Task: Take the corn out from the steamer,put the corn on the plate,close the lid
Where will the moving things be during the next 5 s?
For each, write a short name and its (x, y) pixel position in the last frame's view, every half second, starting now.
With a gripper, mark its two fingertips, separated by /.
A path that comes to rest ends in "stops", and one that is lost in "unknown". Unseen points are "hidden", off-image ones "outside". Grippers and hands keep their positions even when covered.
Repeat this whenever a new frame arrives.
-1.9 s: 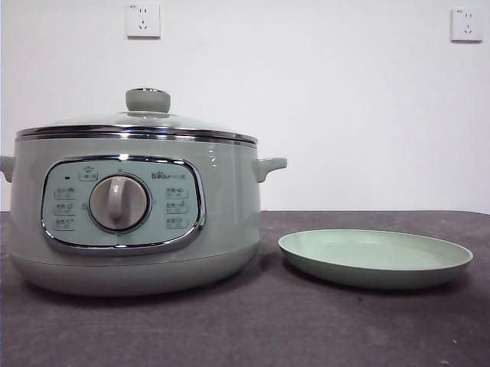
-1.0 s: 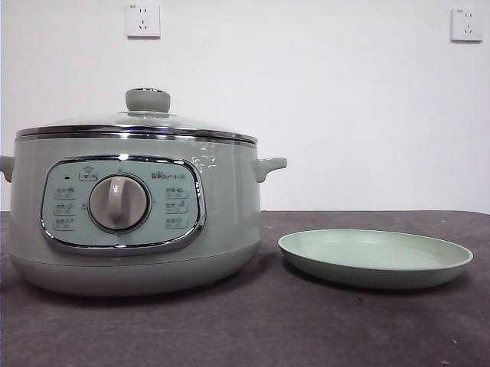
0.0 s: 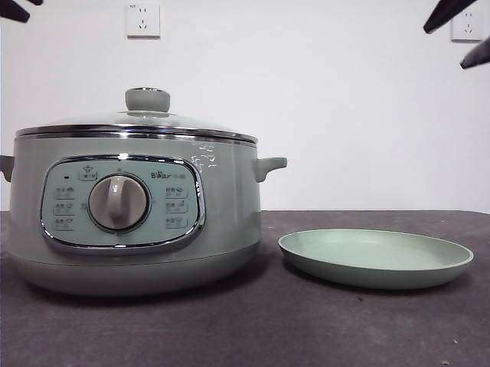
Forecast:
glass steamer lid with knob: (138, 122) (138, 122) (138, 122) (138, 122) (110, 76) (46, 5) hidden hidden hidden hidden (46, 0)
left gripper: (28, 18)/(41, 2) (77, 52)/(110, 31) (117, 92)/(164, 74) (130, 109)/(170, 103) (102, 56)/(140, 52) outside outside outside outside outside outside
right gripper: (426, 31)/(462, 66) (420, 25)/(465, 69) (416, 21)/(467, 71) (416, 21)/(467, 71) (366, 6)/(410, 60) (248, 10)/(288, 59) (168, 75)/(218, 96) (144, 151)/(192, 160) (136, 195)/(178, 196) (142, 194)/(169, 190) (201, 124)/(226, 116)

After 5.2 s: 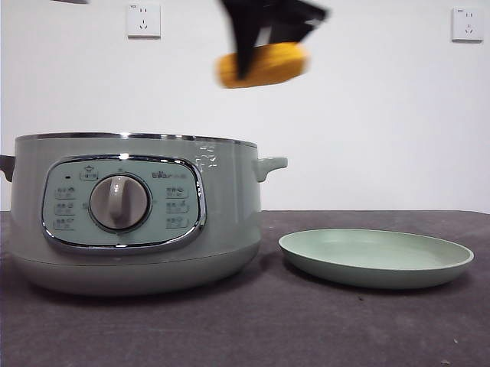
glass steamer lid with knob: (46, 0) (32, 1) (32, 1) (32, 1) (37, 4) (53, 12) (85, 36) (114, 82) (133, 116) (139, 122) (139, 122)
yellow corn cob: (262, 66) (388, 71) (393, 166) (384, 225) (378, 241) (380, 248) stops
left gripper: outside outside outside outside outside outside outside (102, 60)/(142, 58) (127, 106)/(166, 102) (132, 110)/(173, 106) (115, 91)/(163, 84)
right gripper: (242, 78)/(269, 67) (365, 90)/(396, 67) (370, 184)/(399, 166) (361, 239)/(392, 225) (350, 253)/(390, 241) (342, 249)/(399, 243) (340, 181)/(400, 186) (351, 95)/(411, 108) (365, 67)/(426, 82) (365, 67)/(427, 82) (370, 59)/(427, 74)

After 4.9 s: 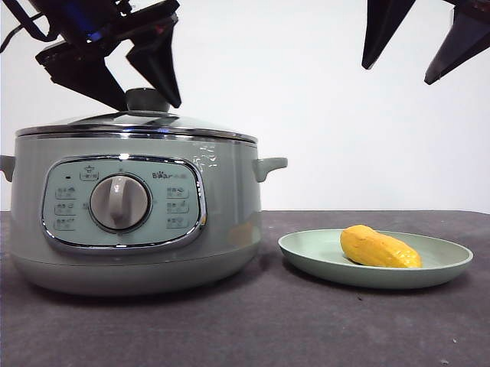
left gripper: (129, 111)/(178, 106) (63, 16)/(107, 2) (2, 18)/(0, 2) outside outside outside outside outside outside outside outside
right gripper: (366, 68)/(428, 83) (385, 26)/(424, 38) (457, 47)/(488, 51) (469, 67)/(488, 70) (472, 70)/(488, 73) (472, 70)/(488, 73) (472, 71)/(488, 74) (472, 71)/(488, 74) (472, 71)/(488, 74) (472, 71)/(488, 74) outside

